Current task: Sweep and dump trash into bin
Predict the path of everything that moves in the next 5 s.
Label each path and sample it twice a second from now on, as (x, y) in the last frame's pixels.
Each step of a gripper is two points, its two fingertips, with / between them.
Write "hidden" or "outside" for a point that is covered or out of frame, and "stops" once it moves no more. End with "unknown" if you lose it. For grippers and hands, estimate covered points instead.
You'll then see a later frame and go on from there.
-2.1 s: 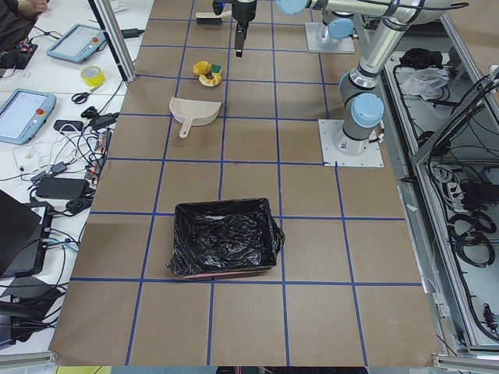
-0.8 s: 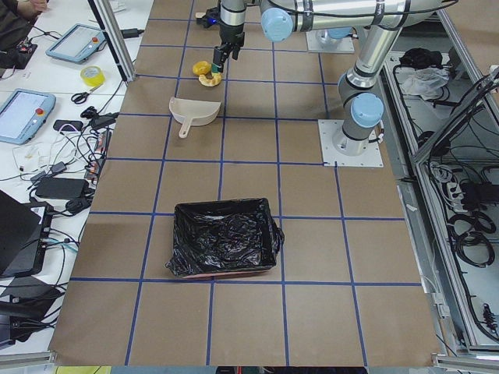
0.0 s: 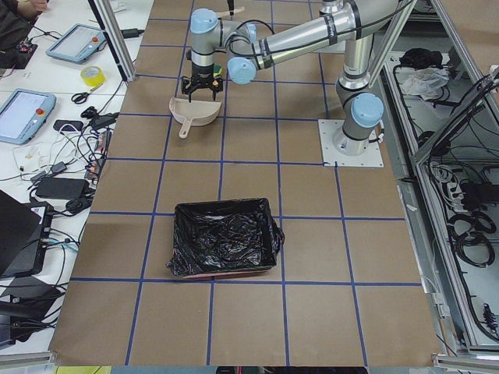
hand brush with black bristles: (215, 17) (215, 17) (215, 17) (215, 17) (215, 17) (214, 15) (213, 14) (217, 26) (222, 38) (226, 50) (228, 61)
robot's left gripper: (190, 102)/(212, 100) (174, 110)/(196, 112) (177, 122)/(198, 123) (180, 126)/(201, 126) (176, 130)/(196, 129) (180, 132)/(193, 132) (183, 131)/(190, 131) (183, 129)/(191, 129) stops
robot's right gripper: (231, 17)/(229, 6) (235, 18)/(233, 8) (237, 18)/(235, 10) (237, 20)/(236, 12) (238, 20)/(236, 13) (236, 18)/(236, 15) (235, 16)/(234, 13) (237, 23)/(237, 20) (242, 39)/(244, 36) (250, 58)/(251, 54) (252, 69)/(253, 65)

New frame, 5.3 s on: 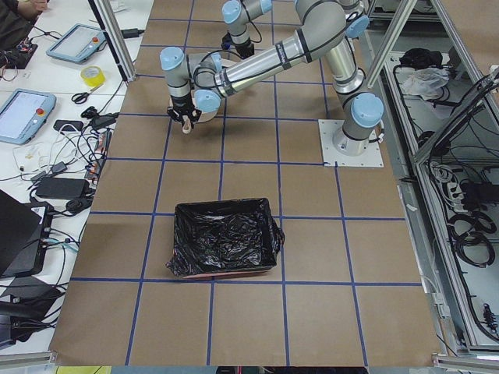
hand brush with black bristles: (228, 67) (227, 73) (225, 78) (223, 82) (221, 87) (219, 92) (216, 85) (212, 73) (208, 64) (204, 55) (201, 51)
robot's right gripper: (250, 73)/(252, 69) (248, 78)/(249, 74) (246, 82)/(247, 78) (245, 87)/(246, 83) (237, 95)/(238, 91) (239, 102)/(239, 98) (240, 99)/(241, 95) (239, 81)/(239, 77) (234, 53)/(233, 49) (223, 44)/(222, 41) (215, 48)/(213, 44)

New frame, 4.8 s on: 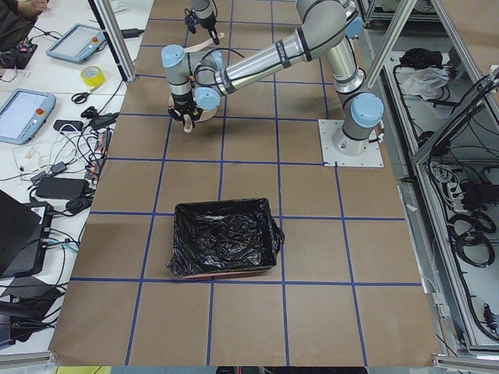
hand brush with black bristles: (201, 48) (201, 57) (201, 65) (203, 73) (207, 81) (208, 82) (207, 78) (206, 74) (205, 63) (206, 44) (206, 25)
robot's right gripper: (217, 46)/(216, 42) (215, 53)/(213, 49) (220, 63)/(218, 59) (228, 73)/(226, 69) (234, 83)/(232, 79) (234, 90)/(233, 86) (235, 88)/(234, 84) (231, 73)/(230, 69) (229, 62)/(228, 57) (227, 38)/(227, 34) (228, 23)/(228, 19)

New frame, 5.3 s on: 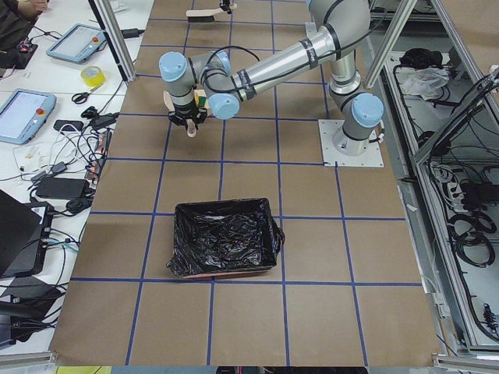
beige dustpan: (191, 107) (207, 134) (223, 162) (232, 191) (235, 222) (239, 252) (239, 252) (240, 252) (241, 252) (238, 248) (228, 212)
hand brush with black bristles: (207, 15) (208, 14) (210, 14) (212, 14) (212, 15) (213, 16) (215, 16) stops
orange-yellow bread roll: hidden hidden hidden hidden hidden (235, 244) (238, 241) (240, 239) (243, 233) (246, 218) (246, 218)
yellow and green sponge: (201, 100) (218, 133) (234, 166) (243, 195) (245, 222) (246, 248) (250, 242) (253, 236) (255, 231) stops
curved croissant piece: (198, 93) hidden hidden hidden hidden hidden hidden hidden (244, 218) (231, 219) (231, 219)
robot's left gripper: (188, 129)/(196, 128) (198, 154)/(207, 153) (213, 190)/(223, 191) (222, 234)/(233, 236) (214, 268)/(225, 271) (208, 281)/(219, 285) (202, 283)/(214, 288) (208, 279)/(219, 283) (210, 268)/(222, 272) (210, 270)/(222, 274) (208, 259)/(219, 263)
robot's right gripper: (229, 16)/(230, 12) (232, 14)/(232, 11) (233, 15)/(232, 12) (234, 15)/(233, 12) (234, 16)/(234, 13) (234, 16)/(234, 13) (235, 17)/(235, 10) (233, 14)/(233, 5) outside outside outside

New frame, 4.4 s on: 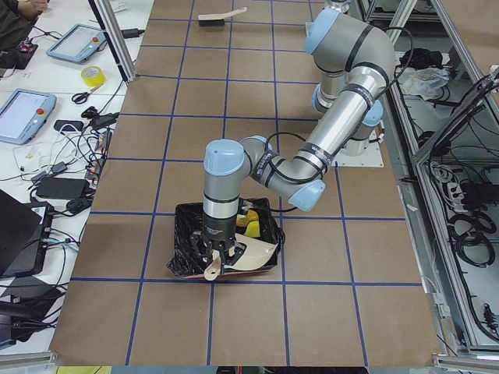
beige dustpan: (239, 253) (230, 217) (220, 180) (209, 146) (194, 122) (188, 113) stops
robot's left gripper: (210, 270)/(221, 274) (209, 262)/(220, 267) (202, 218)/(213, 222) (177, 164)/(186, 167) (167, 139)/(176, 140) (168, 134)/(176, 135) (174, 135)/(182, 135) (177, 135)/(184, 135) (179, 131)/(187, 131) (183, 114)/(196, 112) (201, 82)/(215, 78)

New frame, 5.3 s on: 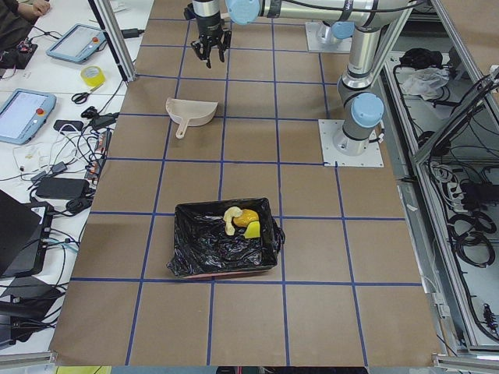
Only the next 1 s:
robot's left gripper: (209, 69)/(221, 63) (223, 55)/(232, 46) (230, 53)/(236, 40)

